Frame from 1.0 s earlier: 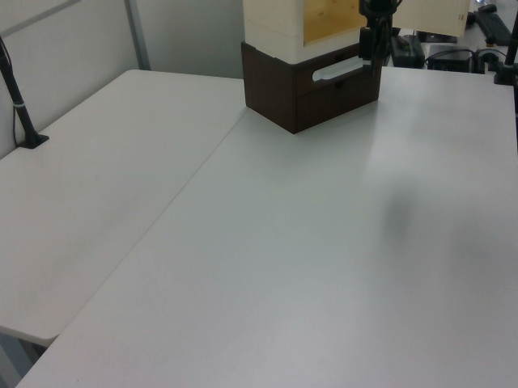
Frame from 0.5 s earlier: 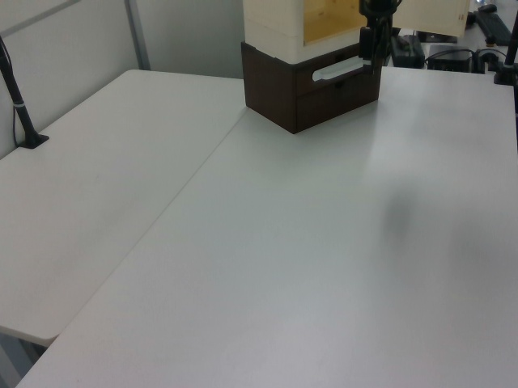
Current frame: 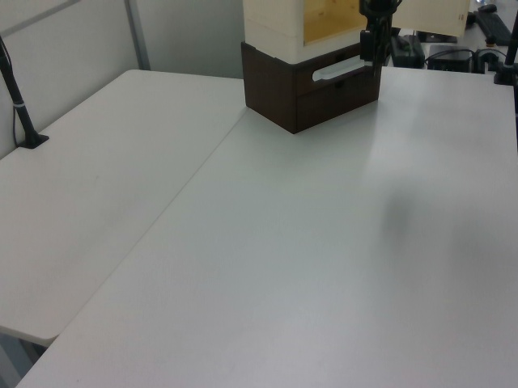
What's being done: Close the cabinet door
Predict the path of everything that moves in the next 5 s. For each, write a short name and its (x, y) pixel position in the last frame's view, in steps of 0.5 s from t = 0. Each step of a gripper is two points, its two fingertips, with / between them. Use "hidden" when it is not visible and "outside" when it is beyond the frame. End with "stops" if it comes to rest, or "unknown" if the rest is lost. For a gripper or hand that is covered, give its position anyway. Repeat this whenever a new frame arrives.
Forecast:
cream cabinet door: (420, 14) (420, 14) (420, 14) (420, 14) (420, 14) (420, 14) (420, 14) (420, 14) (414, 16) (384, 18) (345, 17)
gripper: (379, 62)/(369, 76) (375, 70)/(375, 71) (376, 46)/(376, 47) (390, 9)/(390, 9) outside outside outside outside outside outside outside

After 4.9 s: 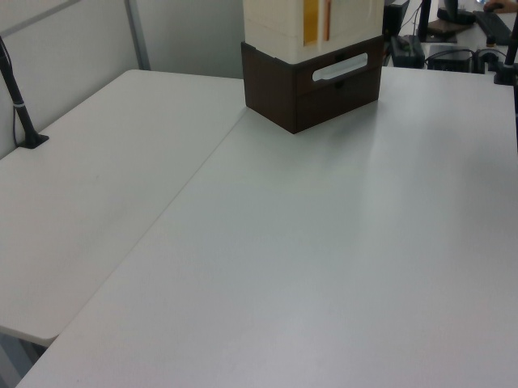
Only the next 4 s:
gripper: outside outside outside outside (330, 7)/(329, 7) (333, 51)/(333, 51) (359, 65)/(358, 66) (372, 70)/(368, 79) (377, 60)/(369, 79)

